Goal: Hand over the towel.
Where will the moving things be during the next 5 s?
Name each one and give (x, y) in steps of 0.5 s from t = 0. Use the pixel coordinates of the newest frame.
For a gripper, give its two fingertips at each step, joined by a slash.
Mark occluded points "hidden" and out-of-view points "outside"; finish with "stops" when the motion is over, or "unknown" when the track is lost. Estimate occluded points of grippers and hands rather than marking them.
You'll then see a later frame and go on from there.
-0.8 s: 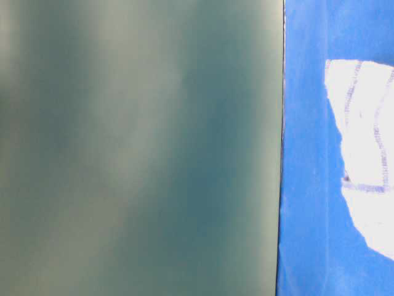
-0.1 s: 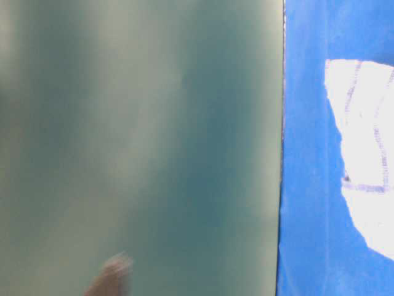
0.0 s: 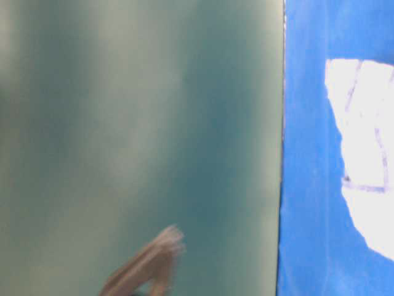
white towel with blue stripes: (372, 154) (372, 154) (373, 156) (163, 134) (83, 147) (57, 160) (57, 161) (63, 177) (69, 182) (73, 177) (72, 130)
left gripper: (182, 245)/(175, 228) (393, 219)/(366, 208) (393, 207)/(381, 208) (160, 188)/(165, 199) (79, 199)/(91, 212) (55, 210)/(69, 222) (55, 210)/(69, 222) (55, 210)/(69, 222) (56, 211)/(69, 223) (50, 215)/(73, 224) (50, 266)/(61, 273)
right gripper: outside outside outside outside outside outside (44, 60)/(64, 58) (41, 145)/(67, 134) (52, 170)/(67, 159) (57, 167)/(67, 159) (50, 101)/(61, 96)

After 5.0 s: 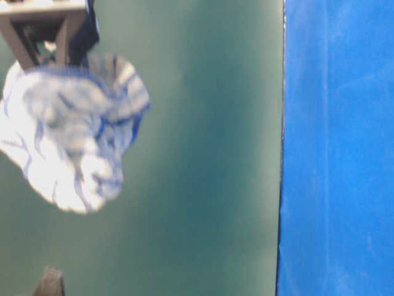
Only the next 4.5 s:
white towel with blue stripes: (72, 128) (95, 94) (252, 114) (322, 118) (341, 123) (342, 125) stops
left gripper: (50, 268)/(60, 274) (49, 286)/(60, 290) (50, 286)/(61, 290) (54, 287)/(65, 290) (55, 287)/(67, 290) (55, 287)/(67, 290) outside outside outside outside
right gripper: (49, 99)/(60, 94) (71, 66)/(80, 62) (235, 111)/(237, 103) (318, 120)/(313, 114) (331, 124)/(321, 113) (196, 108)/(197, 99) (108, 76)/(116, 70) (81, 49)/(90, 45) outside outside

